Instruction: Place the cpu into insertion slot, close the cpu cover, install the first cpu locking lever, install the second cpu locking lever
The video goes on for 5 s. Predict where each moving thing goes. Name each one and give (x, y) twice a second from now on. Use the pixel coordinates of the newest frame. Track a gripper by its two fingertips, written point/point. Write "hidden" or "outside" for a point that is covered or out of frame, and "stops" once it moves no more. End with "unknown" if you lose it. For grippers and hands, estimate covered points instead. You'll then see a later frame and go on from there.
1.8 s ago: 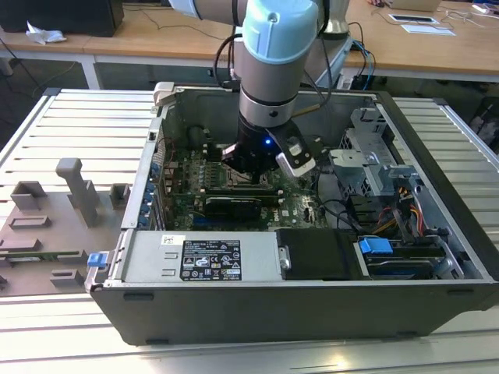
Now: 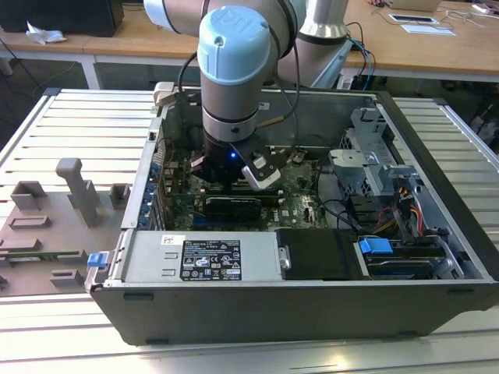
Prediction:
gripper: (227, 189)/(227, 189) (225, 187)/(225, 187) (225, 184)/(224, 184) (224, 185)/(224, 185) (224, 184)/(224, 184) (224, 185)/(224, 185) (225, 181)/(225, 181) (226, 177)/(226, 177) (235, 180)/(235, 181) (243, 175)/(243, 175) (245, 178)/(245, 178)

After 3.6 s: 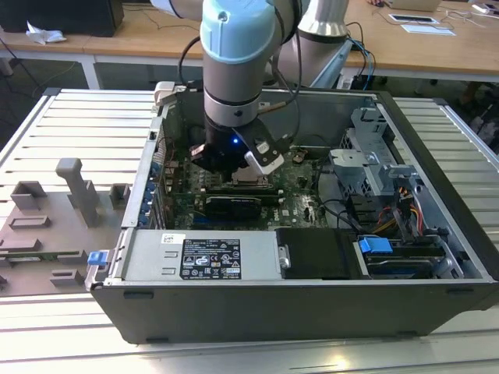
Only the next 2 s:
gripper: (228, 179)/(227, 179) (238, 180)/(237, 180) (243, 175)/(243, 175) (246, 176)/(245, 176) (247, 165)/(246, 165)

